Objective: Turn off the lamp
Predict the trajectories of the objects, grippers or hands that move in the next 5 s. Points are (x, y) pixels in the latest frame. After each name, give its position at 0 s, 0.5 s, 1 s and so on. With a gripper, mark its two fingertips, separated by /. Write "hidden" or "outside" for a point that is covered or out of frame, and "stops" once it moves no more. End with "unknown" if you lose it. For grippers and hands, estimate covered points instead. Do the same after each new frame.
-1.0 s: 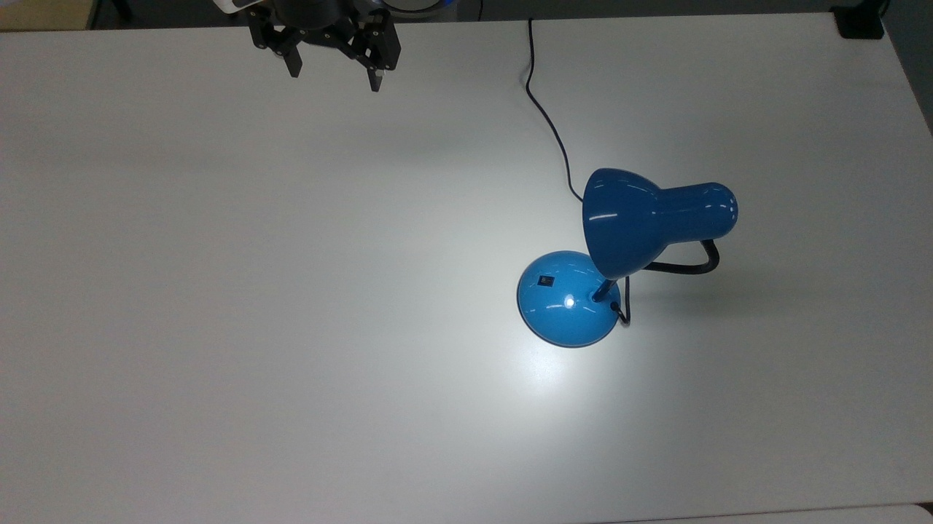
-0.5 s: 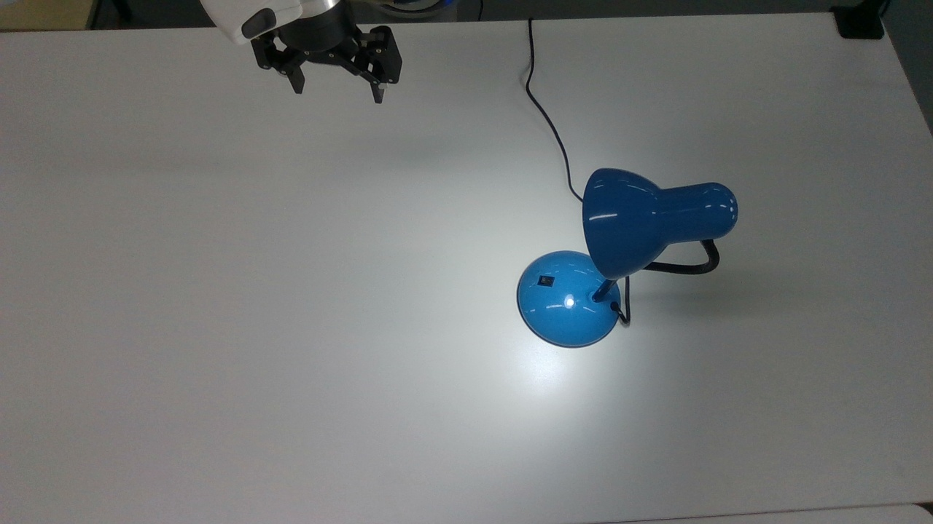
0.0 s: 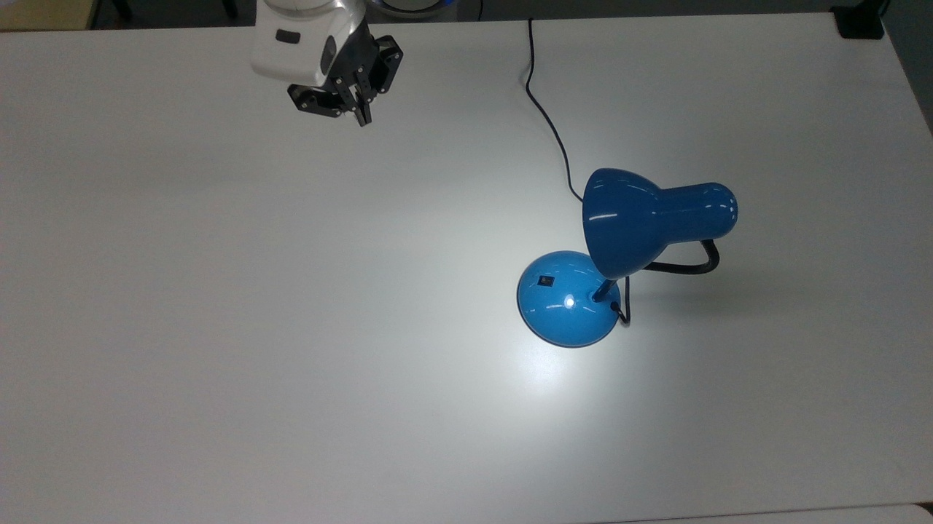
gripper: (359, 120)/(368, 116) (438, 191)/(439, 191) (479, 231)/(479, 231) (510, 274)/(511, 274) (524, 287)/(524, 286) (535, 287)/(536, 287) (545, 286)/(545, 285) (544, 287)/(544, 287) (543, 288)/(543, 287) (527, 285)/(527, 284) (501, 265)/(501, 265)

